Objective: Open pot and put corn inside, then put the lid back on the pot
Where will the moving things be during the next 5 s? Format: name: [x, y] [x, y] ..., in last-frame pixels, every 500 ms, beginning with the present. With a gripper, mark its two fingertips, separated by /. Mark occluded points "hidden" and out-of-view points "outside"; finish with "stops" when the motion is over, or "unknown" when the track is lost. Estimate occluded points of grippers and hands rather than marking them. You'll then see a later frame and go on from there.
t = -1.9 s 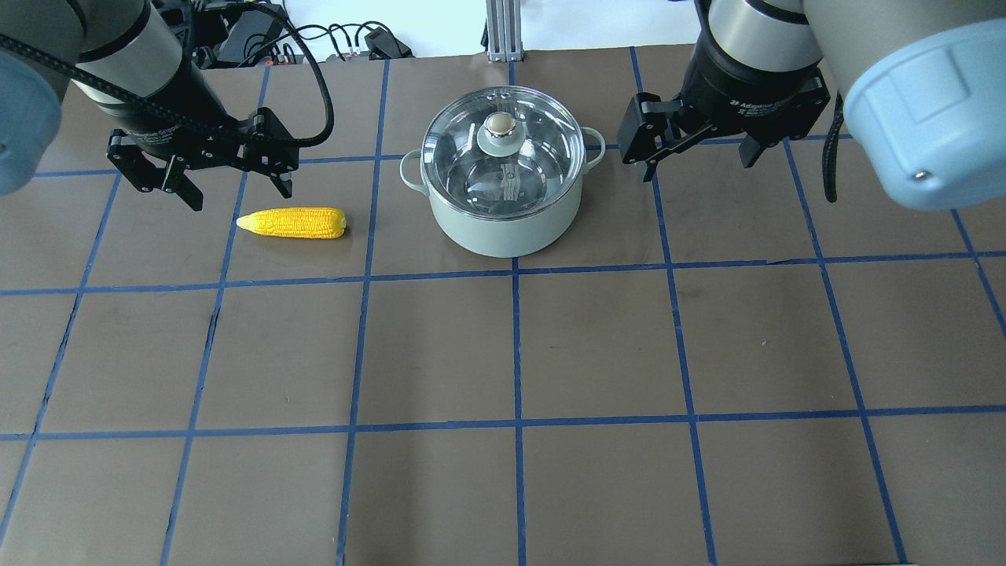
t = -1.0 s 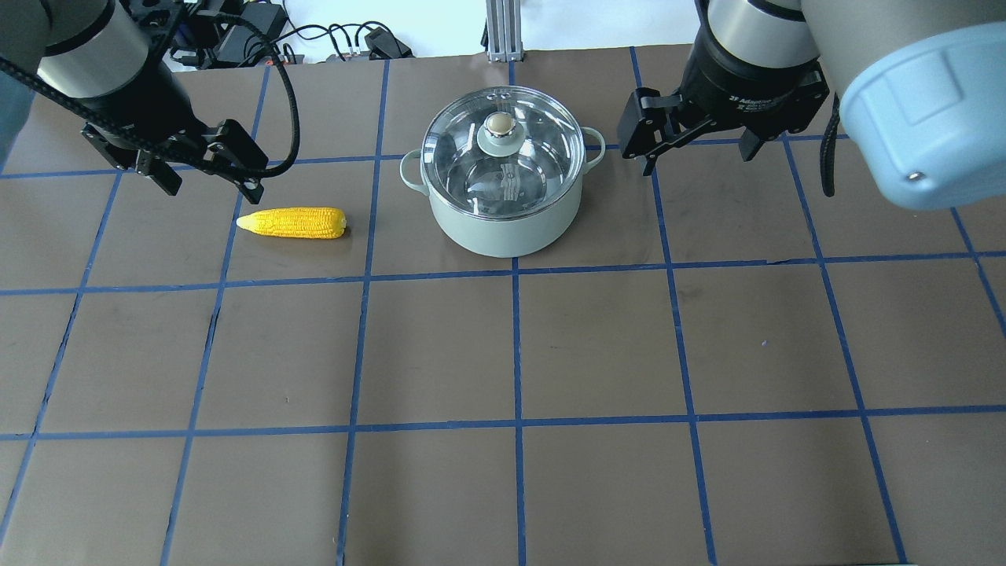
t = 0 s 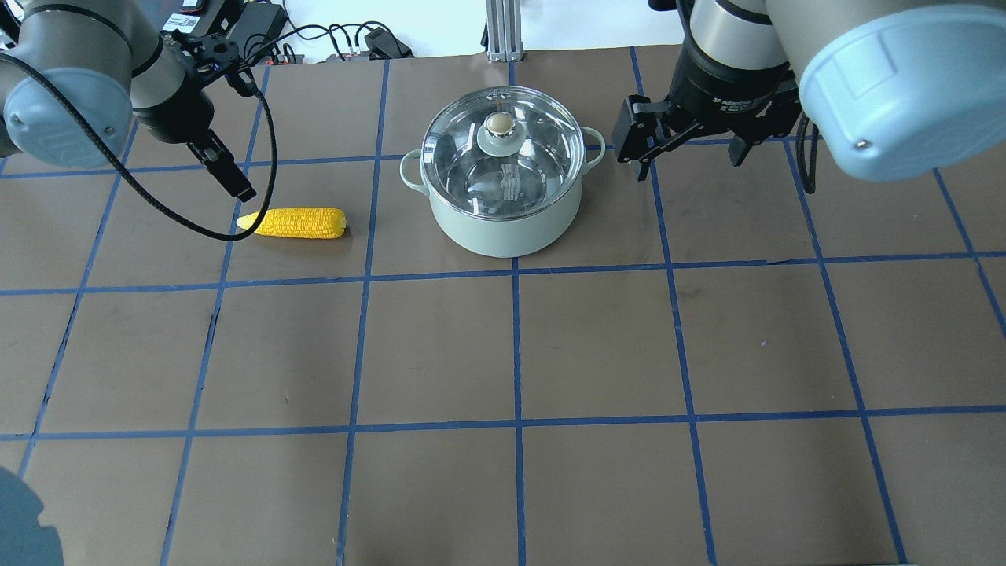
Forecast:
yellow corn cob: [292, 223] [292, 223] [292, 223] [292, 223] [292, 223] [292, 223] [292, 223] [292, 223] [291, 208] [299, 169] [349, 132]
glass pot lid: [503, 152] [503, 152] [503, 152] [503, 152] [503, 152] [503, 150] [504, 146] [504, 141] [554, 142] [639, 156] [689, 171]
robot's left gripper: [217, 157]/[249, 196] [243, 168]/[252, 212] [260, 176]/[259, 221] [274, 197]/[268, 240] [279, 209]/[273, 251] [280, 196]/[274, 239] [290, 197]/[284, 240] [295, 203]/[289, 244] [293, 208]/[290, 229] [294, 159]/[292, 182] [354, 109]/[352, 130]
robot's right gripper: [646, 174]/[732, 162] [614, 135]/[692, 123] [574, 71]/[645, 60] [488, 95]/[550, 94] [464, 127]/[523, 124] [473, 135]/[522, 131] [484, 135]/[517, 133] [486, 117]/[519, 115] [534, 109]/[570, 108] [620, 129]/[659, 129] [675, 149]/[717, 149]

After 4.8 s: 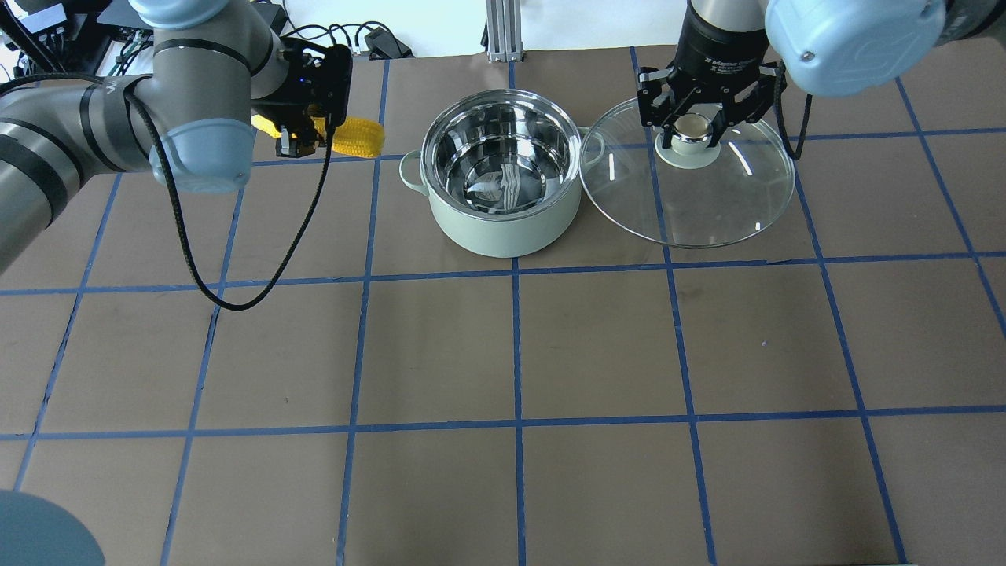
yellow corn cob: [321, 132] [405, 132] [487, 133] [505, 137] [502, 144] [506, 167] [509, 176] stops
glass pot lid: [687, 170] [694, 175] [701, 179] [702, 179] [704, 179] [704, 177] [671, 144] [586, 134] [526, 143] [507, 150] [499, 159]
robot's left gripper: [326, 123]/[323, 143] [408, 101]/[409, 122] [485, 124]/[487, 144] [502, 132]/[505, 151] [489, 115]/[500, 153] [454, 89]/[476, 142] [329, 79]/[379, 122] [241, 137]/[311, 145] [222, 191]/[297, 189] [228, 205]/[303, 203] [228, 204]/[303, 202]
robot's right gripper: [666, 142]/[707, 142] [679, 154]/[722, 153] [680, 153]/[723, 151] [682, 152]/[724, 149] [683, 153]/[725, 149] [684, 153]/[726, 148] [665, 123]/[706, 119] [563, 111]/[600, 108] [509, 118]/[543, 118] [491, 129]/[524, 130] [482, 138]/[515, 139]

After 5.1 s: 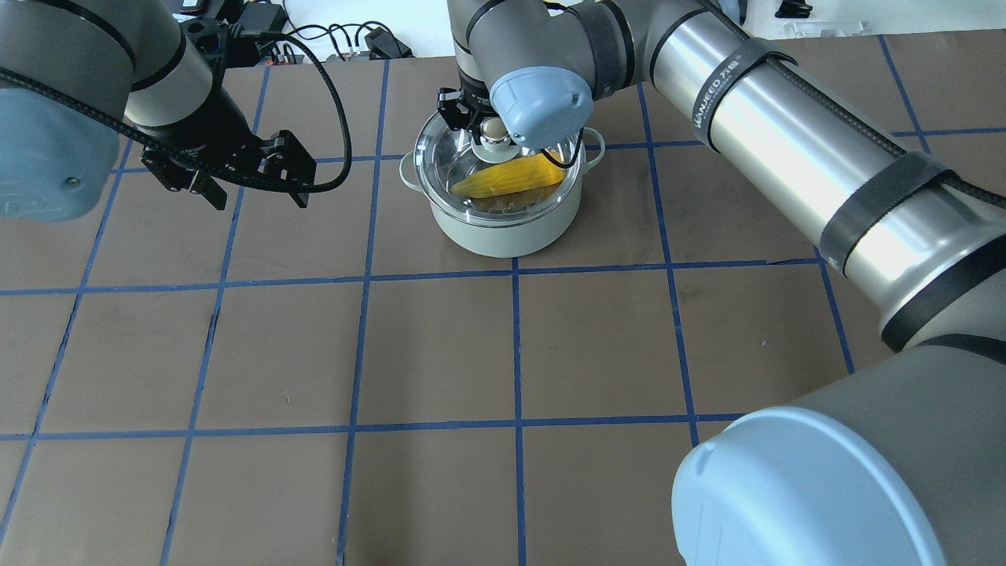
robot's right gripper: [482, 139]/[515, 140] [481, 136]/[513, 135] [487, 139]/[519, 137] [492, 136]/[524, 133] [490, 131]/[522, 128] [489, 132]/[521, 130] [489, 136]/[521, 134] [488, 134]/[521, 134] [504, 120]/[570, 119] [606, 161]/[686, 159] [626, 157]/[709, 153]

